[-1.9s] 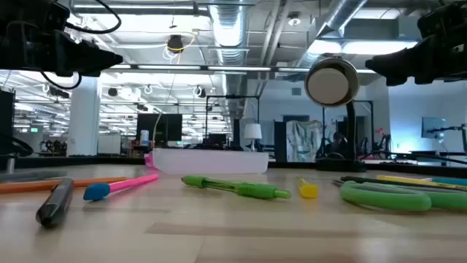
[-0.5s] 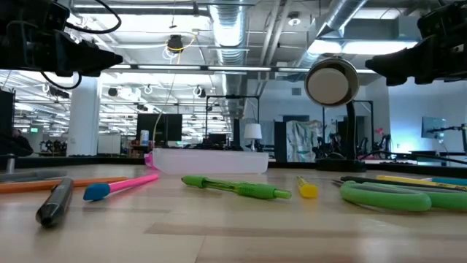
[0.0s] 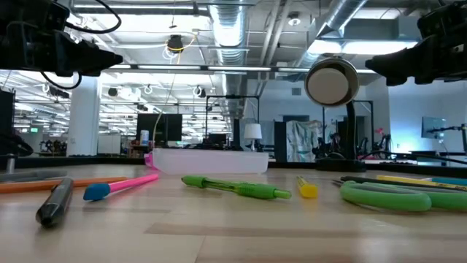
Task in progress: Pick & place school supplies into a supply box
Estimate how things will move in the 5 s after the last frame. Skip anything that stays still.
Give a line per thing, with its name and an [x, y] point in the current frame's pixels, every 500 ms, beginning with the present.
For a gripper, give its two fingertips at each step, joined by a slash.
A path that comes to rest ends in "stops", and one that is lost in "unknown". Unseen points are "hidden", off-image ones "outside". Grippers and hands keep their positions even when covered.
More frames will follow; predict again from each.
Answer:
robot's left gripper: [121, 61]/[113, 59] [121, 59]/[114, 56] [121, 59]/[114, 53] [122, 57]/[115, 53] outside outside outside outside [148, 4]/outside [105, 75]/[92, 63] [42, 145]/[39, 140]
robot's right gripper: [372, 62]/[366, 65] [372, 62]/[366, 65] [372, 58]/[365, 65] [364, 58]/[360, 64] outside/[376, 1] outside outside outside outside [294, 42]/[289, 44] [285, 57]/[281, 58]

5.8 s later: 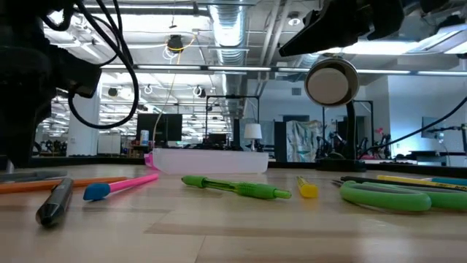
gray pen: [22, 177] [22, 177] [22, 177] [23, 177] [25, 177] [28, 178] [51, 167] [99, 145] [173, 118] [207, 138] [205, 148]
robot's left gripper: [22, 167]/[19, 166] [14, 166]/[11, 165] outside outside outside [14, 184]/[9, 185] [25, 181]/[23, 182] [101, 141]/[100, 141] [182, 116]/[182, 116] [206, 137]/[206, 137] [202, 151]/[202, 150]
robot's right gripper: [284, 52]/[279, 53] [284, 52]/[279, 53] [283, 51]/[279, 53] [284, 51]/[279, 53] [283, 51]/[279, 53] [282, 48]/[278, 50] [282, 48]/[278, 51] [284, 51]/[280, 53] [289, 53]/[284, 56] [298, 52]/[292, 55] [298, 53]/[292, 56]

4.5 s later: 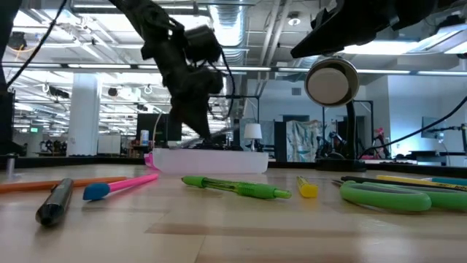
gray pen: [207, 138] [205, 148] hidden hidden hidden hidden hidden hidden hidden hidden hidden
robot's left gripper: [206, 137]/[206, 137] [202, 151]/[202, 150] [200, 148]/[203, 147] [206, 76]/[204, 71] [177, 67]/[173, 62] [166, 63]/[161, 60] [163, 72]/[157, 70] stops
robot's right gripper: [298, 52]/[292, 55] [298, 53]/[292, 56] [295, 58]/[291, 62] [336, 97]/[333, 100] [418, 110]/[414, 117] [465, 128]/[465, 134] outside outside outside outside outside

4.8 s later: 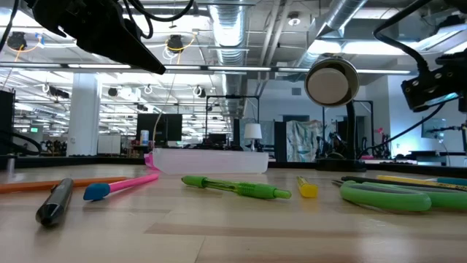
teal marker: [458, 181] [458, 181] [461, 180] [414, 121] [289, 109] [234, 90] [220, 127] [217, 141] [217, 166] stops
robot's left gripper: [164, 70]/[159, 68] [164, 70]/[159, 68] [162, 73]/[157, 71] [153, 81]/[149, 82] [121, 73]/[112, 74] [96, 59]/[82, 57] [92, 60]/[78, 58] [91, 62]/[78, 61] [91, 63]/[78, 60] [56, 90]/[31, 84] outside
robot's right gripper: outside outside outside [400, 124]/[399, 123] [276, 107]/[277, 107] [226, 86]/[226, 86] [212, 131]/[213, 130] [214, 146]/[214, 145] [212, 144]/[213, 142] [209, 98]/[209, 97] [229, 53]/[224, 56]

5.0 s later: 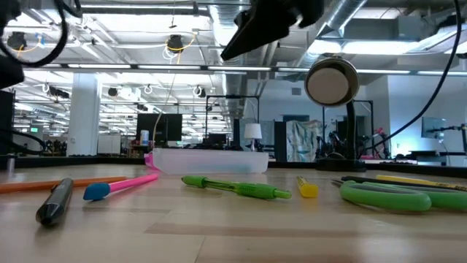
pink marker: hidden hidden hidden hidden hidden hidden [134, 109] [159, 111] [199, 114] [200, 131] [200, 149]
robot's left gripper: outside outside outside outside outside outside [87, 107]/[85, 108] [194, 108]/[194, 109] [203, 113]/[204, 113] [208, 137]/[209, 137] [206, 135]/[209, 135]
robot's right gripper: [229, 53]/[224, 56] [249, 15]/[238, 22] [254, 8]/[242, 15] [267, 32]/[258, 38] [302, 89]/[294, 89] [303, 93]/[296, 94] [301, 93]/[295, 93] [299, 92]/[293, 92] [298, 92]/[292, 92] [299, 93]/[293, 93] [305, 98]/[301, 98]

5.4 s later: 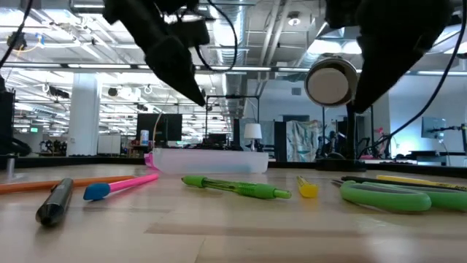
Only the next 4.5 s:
yellow marker: [427, 183] [427, 183] [427, 183] [425, 183] [425, 183] [422, 183] [420, 183] [397, 173] [343, 149] [288, 125]
robot's left gripper: [204, 104]/[202, 104] [193, 90]/[187, 90] [189, 83]/[183, 84] [189, 83]/[183, 83] [188, 84]/[183, 83] [170, 84]/[161, 83] [148, 78]/[137, 77] [135, 81]/[125, 83] [121, 77]/[114, 81] [109, 100]/[104, 104]
robot's right gripper: [357, 113]/[359, 112] [432, 165]/[433, 160] [439, 166]/[445, 161] [439, 184]/[445, 178] [435, 200]/[441, 194] [440, 200]/[442, 196] [433, 200]/[433, 199] [425, 188]/[425, 187] [386, 145]/[386, 144] [284, 125]/[284, 124]

